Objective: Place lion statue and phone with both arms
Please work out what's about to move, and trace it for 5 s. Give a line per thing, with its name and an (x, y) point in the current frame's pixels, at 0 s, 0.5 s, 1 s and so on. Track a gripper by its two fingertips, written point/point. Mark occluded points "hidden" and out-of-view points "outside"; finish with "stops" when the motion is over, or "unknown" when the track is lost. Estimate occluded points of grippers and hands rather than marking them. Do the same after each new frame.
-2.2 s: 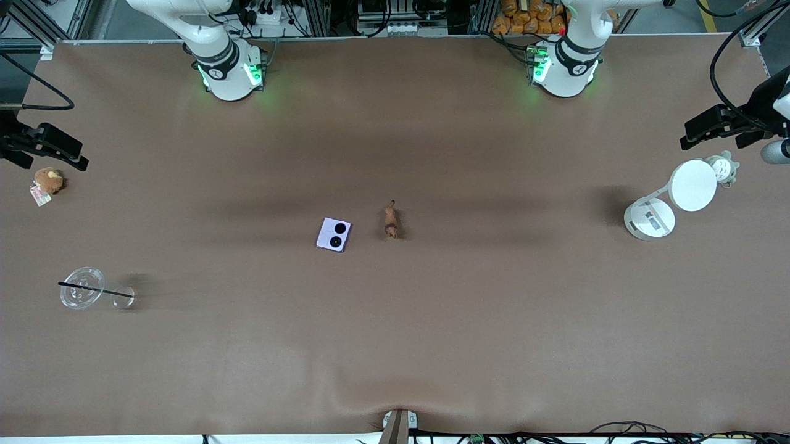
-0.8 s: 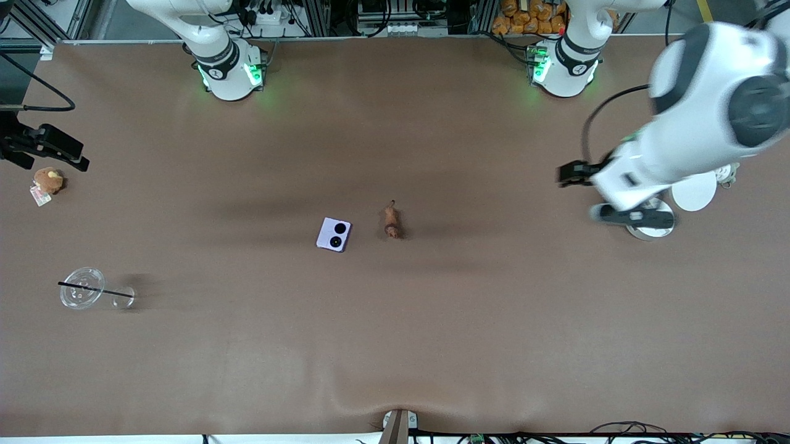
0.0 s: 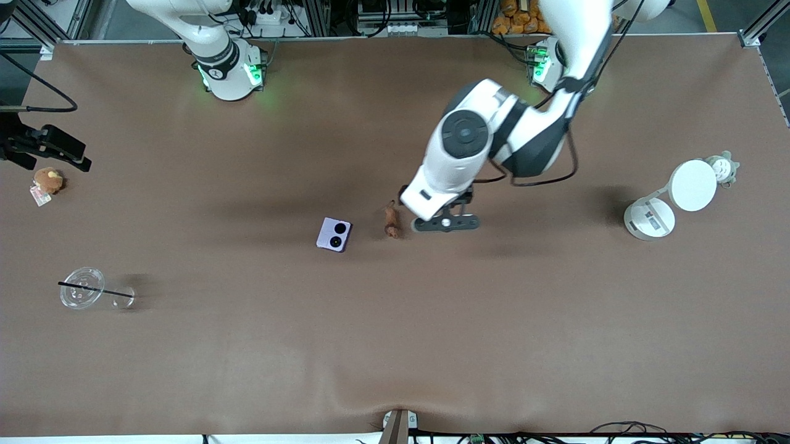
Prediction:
brown lion statue: (391, 221) hidden hidden hidden hidden hidden hidden hidden (611, 223) stops
lavender flip phone: (333, 234) (333, 234) (333, 234) (333, 234) (333, 234) (333, 234) (333, 234) (333, 234) (333, 234) (333, 235) (320, 245)
robot's left gripper: (413, 207)/(451, 205) (378, 218)/(413, 215) (377, 219)/(406, 216) (381, 222)/(401, 219) (399, 225)/(410, 223) (477, 234)/(490, 232) (569, 231)/(582, 231) (593, 223)/(605, 224) (615, 223)/(627, 224) (607, 226)/(619, 227) (604, 230)/(631, 232)
robot's right gripper: (37, 166)/(88, 167) (45, 167)/(95, 168) (57, 168)/(106, 170) (121, 183)/(166, 190) (197, 213)/(238, 218) (266, 239)/(302, 241) (297, 241)/(331, 241) (316, 237)/(348, 240) (317, 235)/(348, 239) (319, 237)/(348, 241) (311, 245)/(337, 251)

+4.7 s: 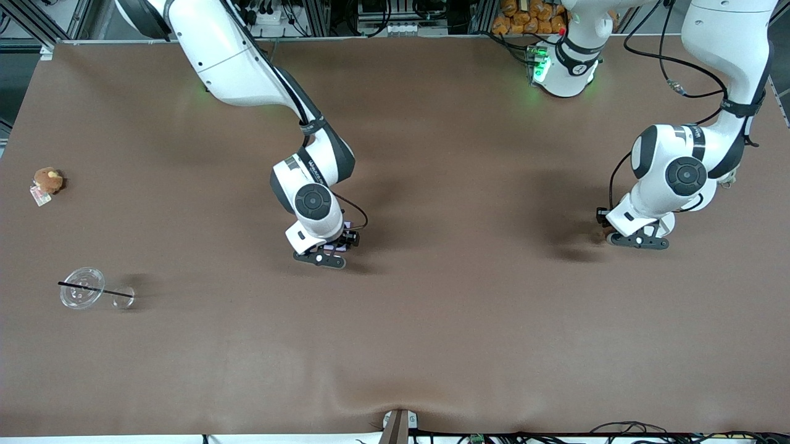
lavender flip phone: (333, 236) (311, 251) (246, 278) (185, 301) (162, 306) stops
robot's left gripper: (606, 226)/(619, 227) (608, 235)/(644, 239) (626, 247)/(671, 251) (655, 242)/(704, 243) (658, 200)/(711, 203) (671, 165)/(726, 166) (680, 143)/(734, 144) (678, 142)/(731, 146) (679, 143)/(731, 147) (679, 146)/(732, 149) (685, 148)/(741, 150)
robot's right gripper: (320, 238)/(347, 243) (293, 252)/(320, 260) (223, 280)/(253, 285) (167, 311)/(197, 315) (150, 310)/(179, 313) (143, 310)/(171, 313) (147, 311)/(174, 314) (144, 310)/(176, 314) (121, 315)/(157, 316) (103, 271)/(142, 271) (72, 214)/(116, 214)

